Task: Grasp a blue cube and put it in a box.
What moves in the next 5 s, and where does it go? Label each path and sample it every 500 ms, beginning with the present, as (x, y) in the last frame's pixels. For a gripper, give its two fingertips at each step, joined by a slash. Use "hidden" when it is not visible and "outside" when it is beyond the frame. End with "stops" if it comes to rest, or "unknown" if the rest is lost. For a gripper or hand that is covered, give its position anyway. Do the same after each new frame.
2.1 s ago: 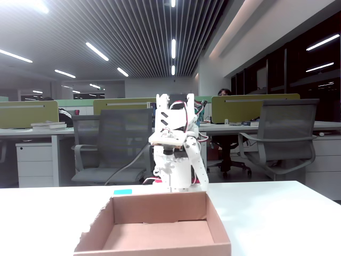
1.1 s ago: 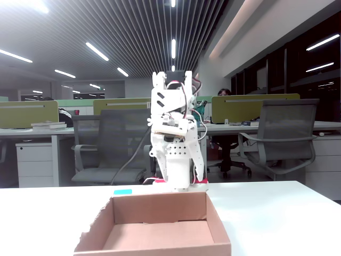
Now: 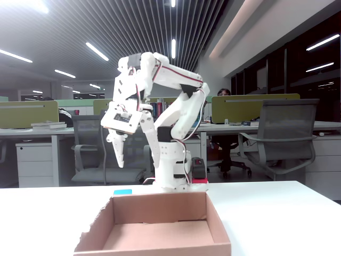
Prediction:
blue cube: (123, 200) (123, 200) (123, 200) (123, 200) (124, 200) (126, 200) (127, 199) (126, 187) (126, 163) (130, 150) (141, 153)
white robot gripper: (121, 167)/(157, 167) (102, 177)/(141, 178) (102, 192)/(142, 193) (106, 196)/(142, 196) (110, 199)/(142, 199) (113, 198)/(139, 197) (115, 194)/(140, 194) (115, 185)/(139, 186) (115, 161)/(140, 162) (118, 147)/(145, 149) (128, 149)/(157, 151)

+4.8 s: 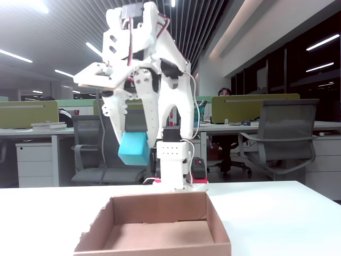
blue cube: (134, 149) (150, 159) (163, 207) (165, 232) stops
white robot gripper: (121, 145)/(150, 147) (137, 155)/(167, 157) (148, 203)/(180, 206) (149, 228)/(183, 231) (147, 229)/(184, 232) (142, 216)/(192, 216) (138, 177)/(194, 172) (146, 155)/(191, 151) (161, 152)/(190, 151) (170, 170)/(197, 169) (178, 187)/(205, 186)

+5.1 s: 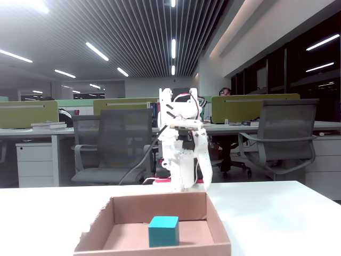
white robot gripper: (180, 191)/(206, 190) (180, 196)/(208, 195) (181, 198)/(210, 198) (181, 198)/(212, 198) (182, 197)/(213, 197) (176, 195)/(208, 195) (177, 195)/(209, 195) (183, 196)/(212, 198) (186, 196)/(213, 198) (185, 195)/(215, 197) (185, 195)/(217, 196)

